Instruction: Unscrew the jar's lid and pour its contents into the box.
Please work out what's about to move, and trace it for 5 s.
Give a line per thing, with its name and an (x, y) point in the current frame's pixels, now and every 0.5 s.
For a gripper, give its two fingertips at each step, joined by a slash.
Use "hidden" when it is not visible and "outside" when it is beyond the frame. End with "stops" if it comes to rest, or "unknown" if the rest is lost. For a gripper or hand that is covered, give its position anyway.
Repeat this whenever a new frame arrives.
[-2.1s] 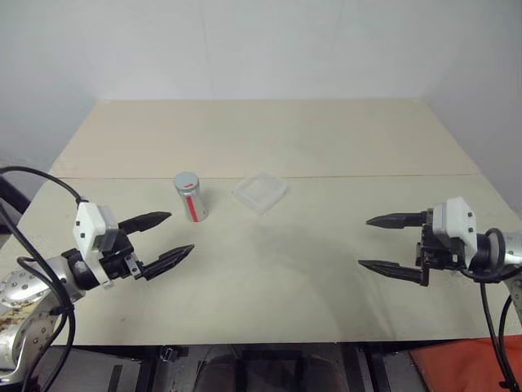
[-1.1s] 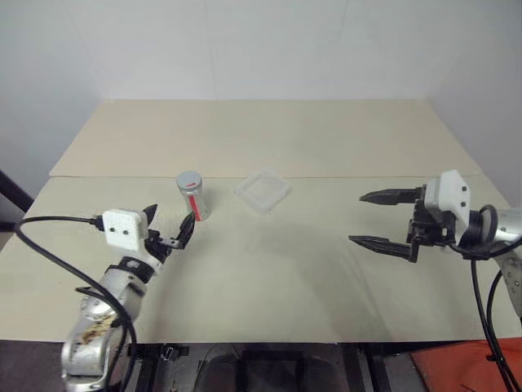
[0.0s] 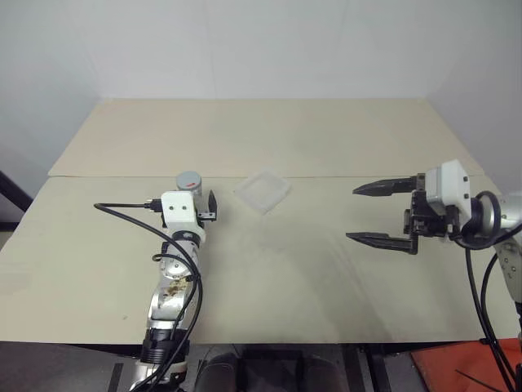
silver jar with red stripe: (194, 198) (196, 197) (198, 196) (210, 196) (230, 197) (250, 198) (259, 204) (262, 205) (262, 214) (262, 225) (252, 206)
round gray lid: (188, 180) (191, 179) (194, 178) (206, 177) (226, 176) (245, 176) (256, 182) (260, 183) (261, 192) (262, 204) (250, 186)
left gripper: (173, 192)/(211, 189) (178, 190)/(210, 188) (183, 187)/(206, 186) (199, 185)/(217, 189) (223, 184)/(236, 195) (247, 183)/(255, 201) (257, 188)/(264, 206) (260, 189)/(268, 208) (261, 196)/(266, 219) (263, 204)/(264, 232) (250, 189)/(257, 212)
right gripper: (352, 192)/(345, 234) (352, 194)/(345, 236) (351, 196)/(346, 238) (335, 188)/(329, 229) (311, 174)/(301, 212) (287, 160)/(272, 194) (268, 165)/(253, 194) (257, 168)/(244, 192) (251, 178)/(250, 208) (243, 189)/(258, 229) (264, 160)/(257, 197)

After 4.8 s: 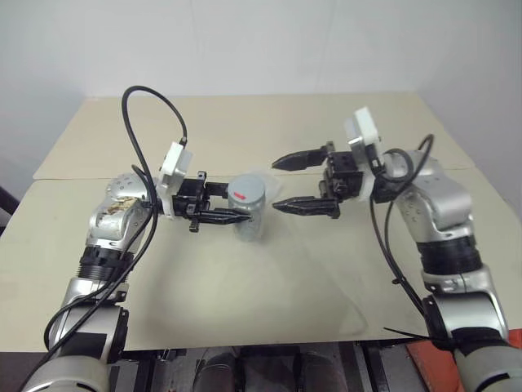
silver jar with red stripe: (249, 209) (258, 202) (256, 200) (246, 197) (244, 201) (246, 199) (245, 197) (244, 194) (245, 197) stops
round gray lid: (246, 189) (255, 180) (253, 179) (244, 175) (241, 180) (243, 178) (242, 175) (241, 172) (243, 175) stops
left gripper: (247, 192)/(252, 216) (255, 185)/(263, 205) (253, 183)/(260, 204) (244, 180)/(252, 200) (242, 186)/(249, 206) (244, 183)/(251, 203) (243, 182)/(251, 201) (242, 180)/(250, 198) (244, 181)/(251, 201) stops
right gripper: (272, 166)/(272, 205) (254, 150)/(234, 185) (250, 156)/(230, 189) (267, 152)/(249, 184) (287, 143)/(266, 172) (273, 144)/(253, 175) (272, 148)/(253, 180) (271, 152)/(254, 185) (282, 153)/(263, 185) (260, 154)/(240, 188) (250, 152)/(230, 187)

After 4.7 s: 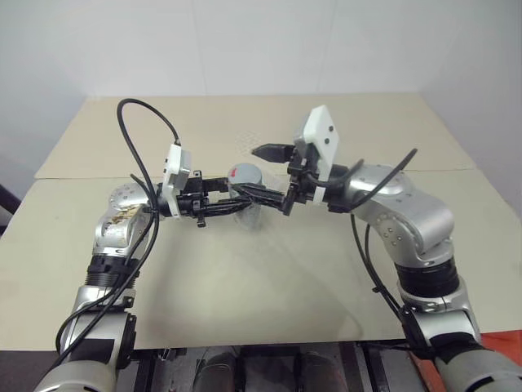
silver jar with red stripe: (247, 198) (247, 198) (247, 198) (246, 198) (245, 205) (243, 212) (239, 212) (225, 182) (214, 149) (228, 140) (246, 143)
round gray lid: (245, 176) (244, 176) (244, 176) (244, 176) (255, 160) (265, 144) (281, 142) (313, 200) (320, 210) (323, 210) (325, 212)
left gripper: (245, 183)/(253, 203) (245, 183)/(253, 203) (245, 183)/(252, 203) (245, 183)/(252, 203) (244, 190)/(250, 210) (242, 198)/(249, 217) (238, 197)/(245, 215) (222, 168)/(232, 182) (209, 138)/(227, 150) (228, 135)/(242, 143) (253, 144)/(260, 148)
right gripper: (250, 152)/(231, 186) (250, 153)/(230, 187) (249, 154)/(229, 188) (245, 158)/(226, 192) (255, 144)/(237, 174) (266, 130)/(249, 156) (281, 131)/(264, 153) (313, 195)/(297, 205) (320, 198)/(299, 214) (317, 186)/(295, 208) (315, 177)/(293, 200)

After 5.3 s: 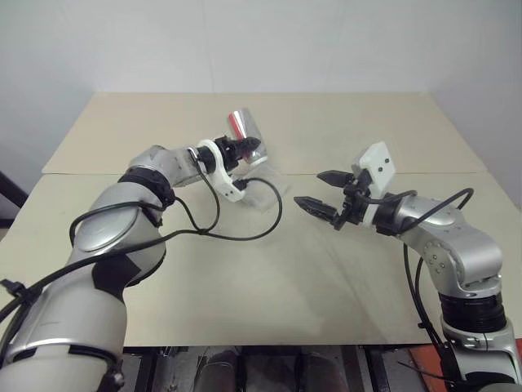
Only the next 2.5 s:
silver jar with red stripe: (248, 137) (201, 136) (197, 168) (197, 182) stops
left gripper: (254, 139)/(261, 142) (194, 127)/(214, 139) (185, 161)/(206, 163) (180, 179)/(214, 184) (178, 190)/(206, 207) (178, 196)/(193, 230)
right gripper: (316, 175)/(293, 198) (323, 171)/(300, 195) (322, 170)/(299, 193) (323, 170)/(300, 193) (338, 178)/(315, 203) (362, 190)/(342, 216)

